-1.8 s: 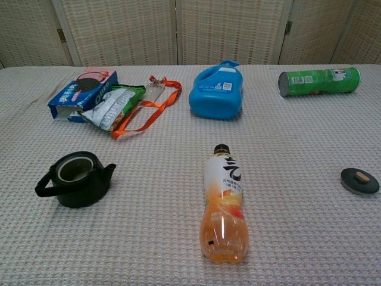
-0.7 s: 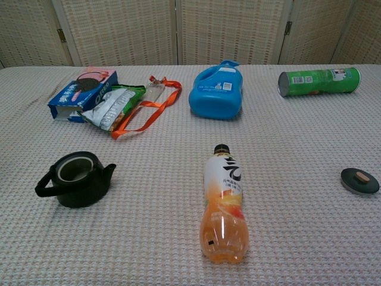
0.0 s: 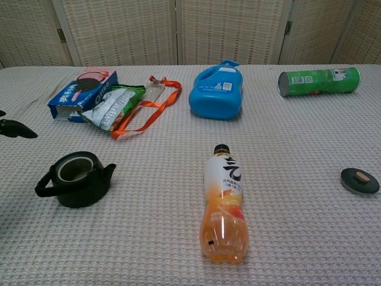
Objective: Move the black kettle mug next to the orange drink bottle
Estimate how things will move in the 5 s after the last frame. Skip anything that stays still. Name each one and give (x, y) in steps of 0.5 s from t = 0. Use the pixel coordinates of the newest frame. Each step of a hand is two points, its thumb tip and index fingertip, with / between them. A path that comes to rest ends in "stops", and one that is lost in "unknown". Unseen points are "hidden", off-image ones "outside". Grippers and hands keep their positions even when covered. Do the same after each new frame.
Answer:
black kettle mug: (77, 180) (77, 180) (77, 180) (78, 174) (77, 171) (77, 169) (89, 165) (121, 148) (167, 129) (195, 120) (217, 116)
left robot hand: (0, 200)/(37, 136) (31, 208)/(78, 150) (64, 200)/(105, 145) (59, 182)/(88, 142) (55, 158)/(74, 138) (63, 151)/(74, 144) (74, 132)/(82, 130) (108, 106)/(116, 105) (160, 87)/(170, 85) (200, 84)/(210, 82) (226, 83)/(235, 82)

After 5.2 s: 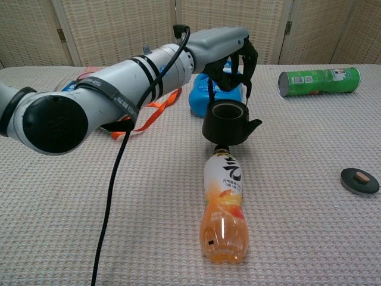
black kettle mug: (227, 116) (246, 132) (252, 130) (254, 137) (252, 144) stops
left robot hand: (237, 83)/(245, 82) (257, 102)/(266, 100) (264, 101)/(272, 99) (258, 115)/(273, 101) (240, 127)/(278, 72) (189, 86)/(214, 27) (78, 56)/(96, 4) (8, 15)/(21, 0) outside outside outside
right robot hand: outside outside outside outside outside outside outside outside outside (377, 190)/(364, 154) (368, 197)/(342, 165)

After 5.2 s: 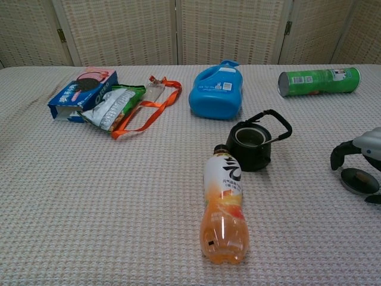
black lid with wooden knob: (360, 181) (360, 180) (333, 151) (278, 123) (255, 130) (253, 134) (252, 135) stops
right robot hand: (365, 200)/(334, 169) (363, 195)/(338, 171) (338, 166)/(311, 142) (282, 135)/(258, 116) (260, 142)/(237, 124) (257, 138)/(225, 111) (264, 143)/(226, 111) (272, 149)/(236, 119) (275, 152)/(240, 122) (304, 141)/(268, 108) (345, 116)/(308, 78)

